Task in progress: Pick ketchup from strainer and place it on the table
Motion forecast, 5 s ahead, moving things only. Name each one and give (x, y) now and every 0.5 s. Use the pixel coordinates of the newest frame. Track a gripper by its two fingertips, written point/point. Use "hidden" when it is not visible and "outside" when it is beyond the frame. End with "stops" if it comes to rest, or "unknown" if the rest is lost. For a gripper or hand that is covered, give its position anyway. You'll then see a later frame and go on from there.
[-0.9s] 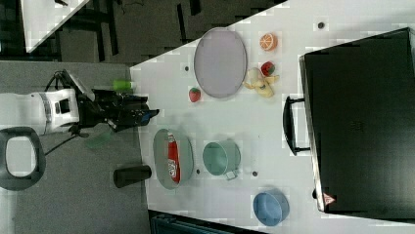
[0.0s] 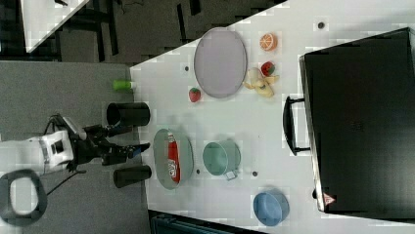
red ketchup bottle: (174, 160) (174, 160) (174, 160) (174, 160) (174, 160) (173, 160) (166, 161) (133, 156) (122, 138) (154, 111) (183, 107)
black robot gripper: (150, 145)/(132, 129) (138, 153)/(123, 148) (141, 163)/(129, 164) (159, 164)/(150, 165) (173, 163)/(166, 164) (178, 164)/(172, 164) (171, 168)/(165, 167) (137, 164)/(131, 161) (127, 147)/(120, 142) (159, 122)/(152, 115) (187, 116)/(180, 109)

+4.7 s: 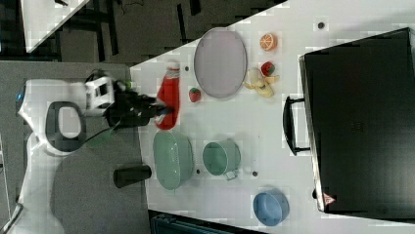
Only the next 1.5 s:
red ketchup bottle: (169, 99) (195, 113) (221, 127) (247, 141)
black robot gripper: (174, 111)/(166, 103) (198, 121)/(191, 114) (222, 131)/(216, 126) (246, 141)/(242, 138)

